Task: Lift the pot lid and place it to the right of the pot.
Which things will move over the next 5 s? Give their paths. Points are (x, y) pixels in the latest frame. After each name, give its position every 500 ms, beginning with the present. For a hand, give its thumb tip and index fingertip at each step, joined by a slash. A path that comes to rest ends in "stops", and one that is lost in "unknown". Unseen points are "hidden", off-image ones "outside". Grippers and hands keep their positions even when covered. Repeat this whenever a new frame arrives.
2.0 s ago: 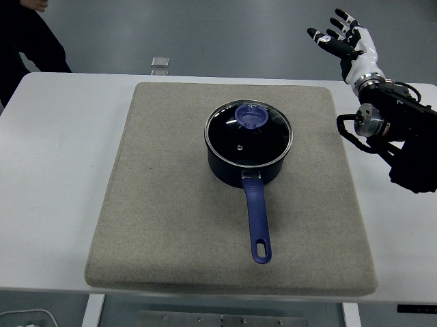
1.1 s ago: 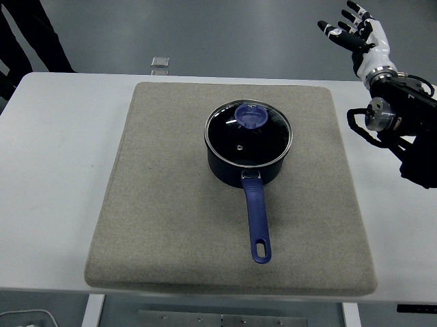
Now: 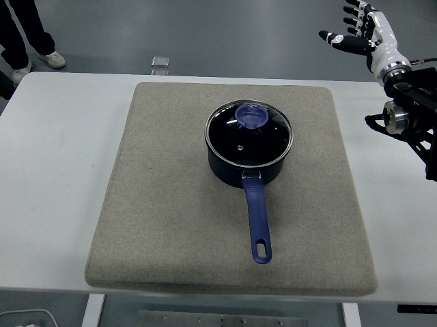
black and white robot hand: (320, 33)/(345, 0) (317, 28)/(340, 0) (299, 37)/(318, 1) (291, 39)/(301, 0) (308, 37)/(307, 0) (309, 55)/(288, 10) (297, 76)/(258, 32) (280, 89)/(231, 51) (267, 108)/(216, 78) (270, 120)/(217, 97) (272, 129)/(219, 108)

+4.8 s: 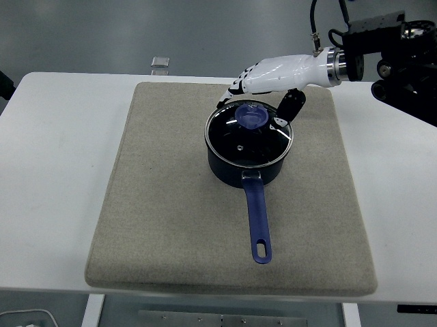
glass lid with blue knob: (249, 134) (249, 134) (249, 134) (248, 134) (248, 134) (251, 135) (253, 133) (250, 125) (260, 102) (290, 81) (319, 91)
black and white robot hand: (272, 127)/(218, 107) (272, 131)/(220, 109) (275, 131)/(223, 109) (275, 133)/(225, 109) (274, 136)/(227, 111) (270, 132)/(232, 114) (270, 129)/(234, 113) (267, 120)/(230, 109) (272, 98)/(240, 88) (297, 79)/(271, 66) (325, 90)/(300, 78)

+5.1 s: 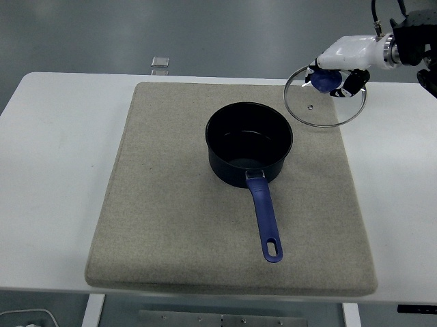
glass lid with blue knob: (325, 94) (348, 113) (337, 125) (326, 133) (319, 134) (318, 134) (313, 140) stops
black and white robot hand: (331, 93)/(306, 82) (354, 111)/(328, 100) (342, 123)/(317, 112) (331, 130)/(305, 119) (323, 132)/(298, 121) (323, 133)/(297, 120) (327, 140)/(290, 113) (313, 83)/(281, 42) (387, 36)/(375, 5) outside outside

